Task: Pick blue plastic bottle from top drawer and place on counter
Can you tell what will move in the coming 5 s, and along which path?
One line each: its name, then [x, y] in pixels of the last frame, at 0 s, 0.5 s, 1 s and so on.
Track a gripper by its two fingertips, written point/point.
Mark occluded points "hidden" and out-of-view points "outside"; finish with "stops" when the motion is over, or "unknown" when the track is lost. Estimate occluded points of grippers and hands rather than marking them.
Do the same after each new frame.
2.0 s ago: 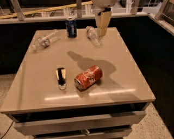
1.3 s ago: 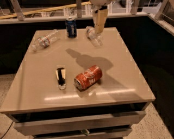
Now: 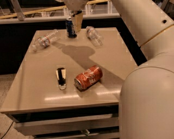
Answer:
robot gripper: [77, 33]/[55, 0] [75, 35]/[52, 2] [72, 37]/[49, 4] [69, 38]/[46, 7] [65, 39]/[40, 10] [62, 39]/[37, 11] [61, 40]/[36, 12] [61, 40]/[34, 16] [61, 41]/[33, 19] [59, 41]/[33, 17] [58, 41]/[33, 16]

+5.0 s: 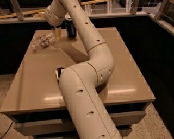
robot gripper: [58, 41]/[33, 16] [57, 41]/[32, 16] [57, 41]/[32, 16] [57, 42]/[32, 18] [58, 42]/[31, 21] [58, 42]/[30, 23] [59, 42]/[30, 24] [57, 42]/[30, 25] [55, 42]/[31, 27] [54, 43]/[33, 29] [55, 43]/[33, 29]

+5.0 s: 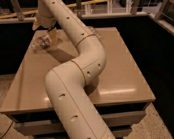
robot gripper: [55, 43]/[33, 29] [55, 43]/[34, 30] [55, 44]/[34, 31] [54, 45]/[34, 33] [54, 46]/[34, 33] [54, 46]/[34, 34] [54, 47]/[35, 35] [54, 47]/[36, 36] [52, 47]/[38, 38] [51, 46]/[41, 39] [51, 45]/[41, 39]

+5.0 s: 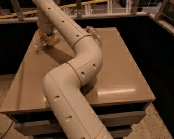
clear plastic water bottle: [48, 40] [48, 39] [48, 38] [47, 33] [45, 26] [39, 17] [38, 18] [36, 21] [32, 18] [34, 15] [46, 14]
robot gripper: [51, 45]/[41, 39] [51, 44]/[42, 38] [51, 43]/[42, 37] [49, 38]/[40, 31] [48, 32]/[38, 24] [42, 24]/[33, 13] [41, 26]/[32, 15] [38, 28]/[30, 15] [36, 26]/[29, 12] [38, 22]/[31, 9] [48, 21]/[43, 8]

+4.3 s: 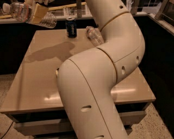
clear plastic water bottle: [30, 15] [42, 14] [54, 13] [63, 12] [64, 12] [67, 9] [71, 3] [73, 2] [75, 2] [77, 2] [76, 4]
robot gripper: [35, 23]/[27, 9] [45, 22]/[39, 8] [55, 20]/[50, 7] [62, 19]/[59, 6] [64, 18]/[61, 5] [65, 15]/[64, 3] [67, 8]/[69, 0] [67, 6]/[71, 0] [69, 5]/[74, 0] [70, 5]/[75, 0] [69, 7]/[74, 0]

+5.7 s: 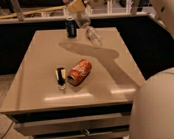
clear plastic water bottle: [75, 6] [72, 11] [67, 15] [65, 15] [66, 16] [65, 20] [64, 23] [66, 27] [66, 32] [66, 36] [65, 37]
robot gripper: [69, 10]/[73, 1] [65, 14]/[69, 5] [61, 17]/[66, 8] [59, 17]/[64, 8] [59, 18]/[64, 9] [60, 21]/[65, 13] [59, 24]/[64, 16] [61, 29]/[66, 20] [62, 34]/[66, 25] [62, 38]/[66, 30] [60, 39]/[65, 31]

